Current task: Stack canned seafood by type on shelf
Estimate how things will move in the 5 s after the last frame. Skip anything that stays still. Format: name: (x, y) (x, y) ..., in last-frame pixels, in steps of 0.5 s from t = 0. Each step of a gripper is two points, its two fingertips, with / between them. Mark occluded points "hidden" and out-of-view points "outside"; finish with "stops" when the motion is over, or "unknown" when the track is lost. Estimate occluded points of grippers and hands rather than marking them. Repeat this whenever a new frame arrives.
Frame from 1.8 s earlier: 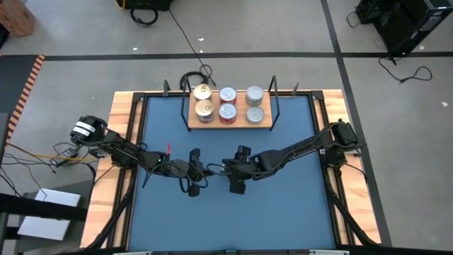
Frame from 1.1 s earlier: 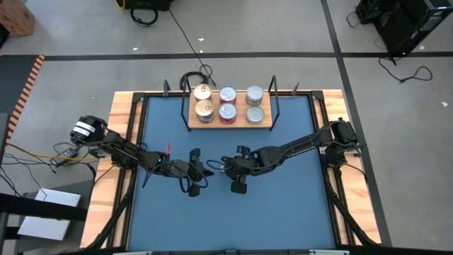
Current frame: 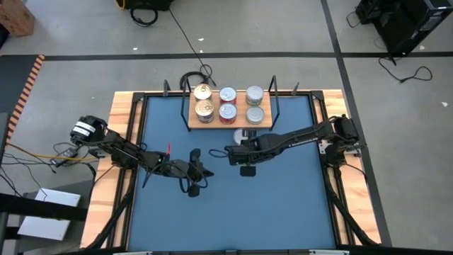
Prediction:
silver seafood can: (241, 137) hidden hidden hidden hidden (240, 149) (239, 151) (239, 153) (238, 155) (239, 151) hidden
robot's right gripper: (241, 155)/(241, 148) (245, 148)/(244, 143) (245, 147)/(245, 145) (240, 156)/(240, 156) (243, 159)/(242, 155) (247, 158)/(246, 154) (243, 159)/(243, 159) (233, 168)/(233, 168) (247, 165)/(245, 160) (243, 160)/(243, 159) (239, 173)/(239, 173)

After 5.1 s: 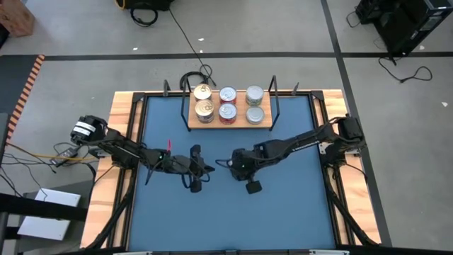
robot's left gripper: (214, 170)/(214, 170) (221, 156)/(221, 157) (229, 149)/(229, 150) (232, 152)/(232, 153) (232, 157)/(232, 158) (232, 157)/(232, 158) (230, 158)/(230, 158) (224, 159)/(224, 159) stops
robot's right gripper: (237, 177)/(237, 177) (246, 173)/(246, 172) (242, 170)/(242, 170) (239, 167)/(239, 167) (231, 162)/(231, 161) (233, 163)/(233, 162) (239, 168)/(235, 158) (240, 164)/(232, 155) (242, 165)/(233, 156) (239, 163)/(234, 157) (236, 160)/(232, 154)

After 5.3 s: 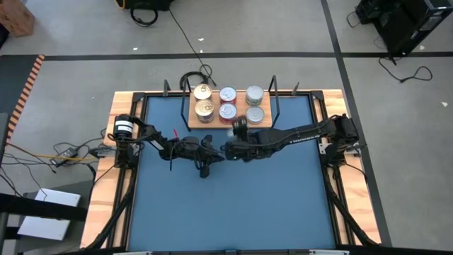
silver seafood can: (236, 133) (251, 116) (255, 112) stops
robot's left gripper: (224, 159)/(224, 160) (225, 159)/(225, 159) (225, 159)/(225, 159) (225, 159)/(225, 159) (225, 159)/(225, 159) (223, 157)/(223, 158) (220, 154)/(220, 155) (220, 154)/(220, 155) (218, 153)/(218, 154) (201, 144)/(201, 145) (185, 139)/(185, 139)
robot's right gripper: (237, 138)/(235, 131) (251, 116)/(251, 111) (254, 114)/(255, 108) (253, 121)/(253, 109) (250, 120)/(251, 108) (246, 123)/(246, 120) (234, 135)/(234, 135) (255, 140)/(255, 139) (271, 141)/(271, 141) (277, 137)/(277, 137) (279, 135)/(279, 135)

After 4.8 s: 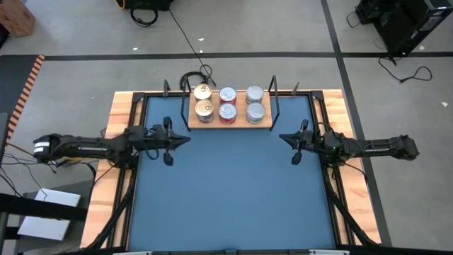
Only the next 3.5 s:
robot's left gripper: (191, 140)/(191, 140) (179, 137)/(180, 138) (177, 136)/(177, 136) stops

